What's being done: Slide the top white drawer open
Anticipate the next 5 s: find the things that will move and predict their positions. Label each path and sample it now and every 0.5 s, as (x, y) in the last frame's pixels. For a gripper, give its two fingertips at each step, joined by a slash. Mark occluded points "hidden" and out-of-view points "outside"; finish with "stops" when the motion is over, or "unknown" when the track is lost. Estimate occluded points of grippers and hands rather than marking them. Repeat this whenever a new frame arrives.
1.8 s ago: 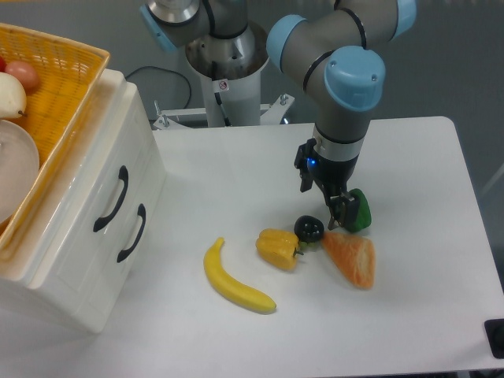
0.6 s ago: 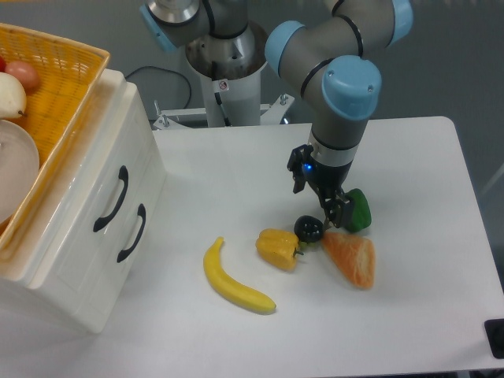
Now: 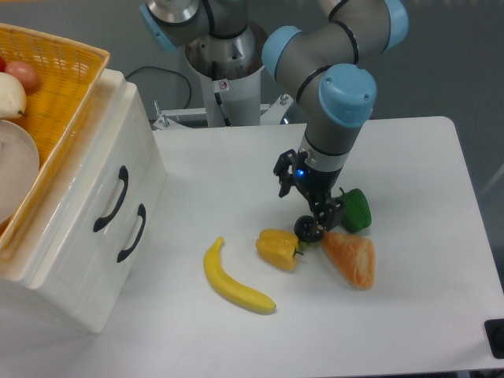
gripper: (313, 229)/(284, 196) (298, 230)/(263, 201) (285, 217)/(246, 192) (244, 215)/(202, 194) (222, 223)/(179, 202) (205, 220)/(161, 201) (182, 215)/(137, 196) (170, 214)/(124, 194) stops

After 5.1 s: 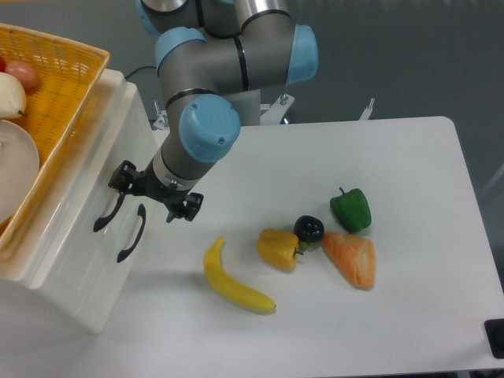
top white drawer: (88, 197) (88, 197) (88, 197) (88, 197) (88, 197) (88, 197) (88, 197) (90, 197) (92, 198) (96, 199) (98, 200)
gripper: (167, 217)/(123, 198) (161, 217)/(117, 197) (162, 217)/(117, 197) (162, 217)/(118, 197) (162, 217)/(118, 197) (158, 218)/(114, 198) (158, 219)/(114, 199) (164, 220)/(120, 200) (167, 222)/(123, 203) (174, 225)/(129, 206) (176, 226)/(132, 207)

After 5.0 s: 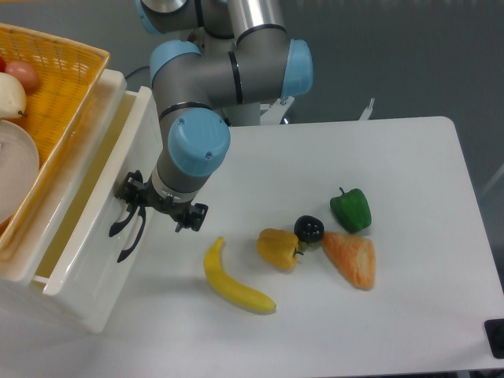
top white drawer: (98, 200) (102, 201) (107, 203) (111, 204) (115, 205) (119, 207) (123, 208) stops
gripper: (176, 226)/(132, 207) (186, 229)/(141, 211) (195, 232)/(150, 215) (206, 234)/(162, 217) (217, 235)/(172, 218) (228, 236)/(183, 219) (235, 236)/(190, 219) (238, 238)/(193, 221) (243, 239)/(197, 222) (249, 238)/(203, 221) (264, 233)/(218, 217)

